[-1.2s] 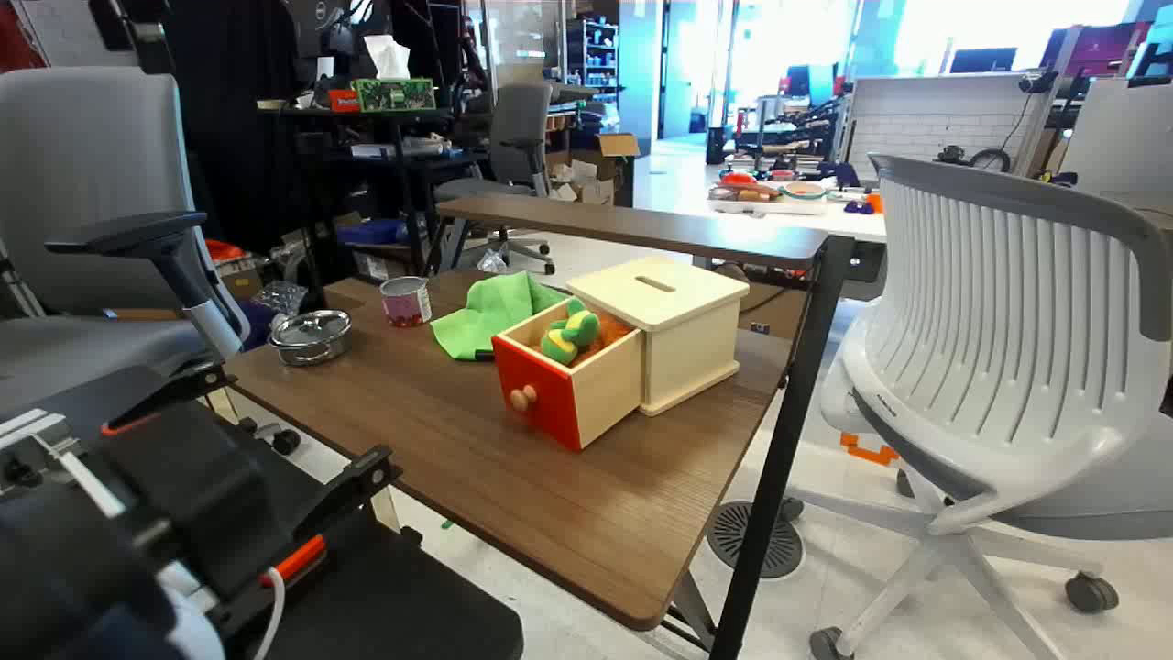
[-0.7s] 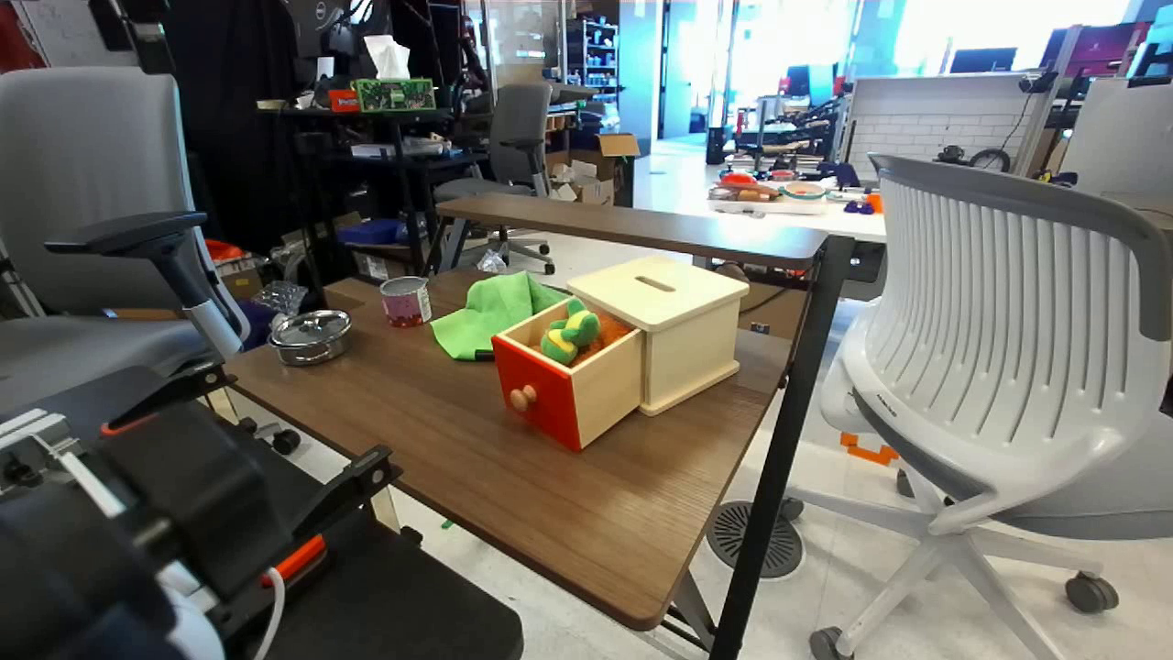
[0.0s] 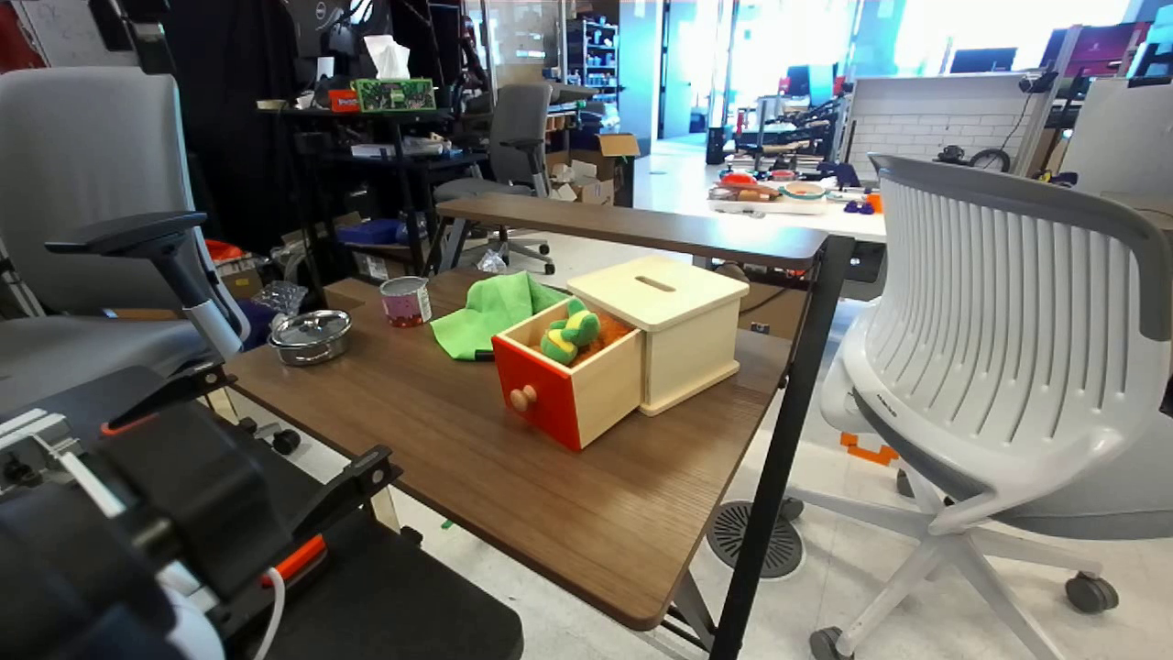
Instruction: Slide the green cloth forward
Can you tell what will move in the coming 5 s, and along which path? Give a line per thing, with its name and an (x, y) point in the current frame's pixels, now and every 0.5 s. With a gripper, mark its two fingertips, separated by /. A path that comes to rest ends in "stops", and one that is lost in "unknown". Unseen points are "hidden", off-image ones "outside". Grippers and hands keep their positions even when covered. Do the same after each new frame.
green cloth: (497, 313) (497, 313) (497, 313) (497, 313) (497, 313) (497, 315) (492, 322) (470, 336) (419, 359) (378, 379) (370, 383)
gripper: (162, 70)/(127, 50) (210, 92)/(177, 75) (355, 161)/(329, 145) (440, 232)/(422, 213) (508, 263)/(487, 243) (528, 292)/(505, 272) (522, 325)/(496, 304) (498, 348)/(469, 328) (446, 370)/(410, 350) (402, 404)/(362, 383) (406, 362)/(370, 341)

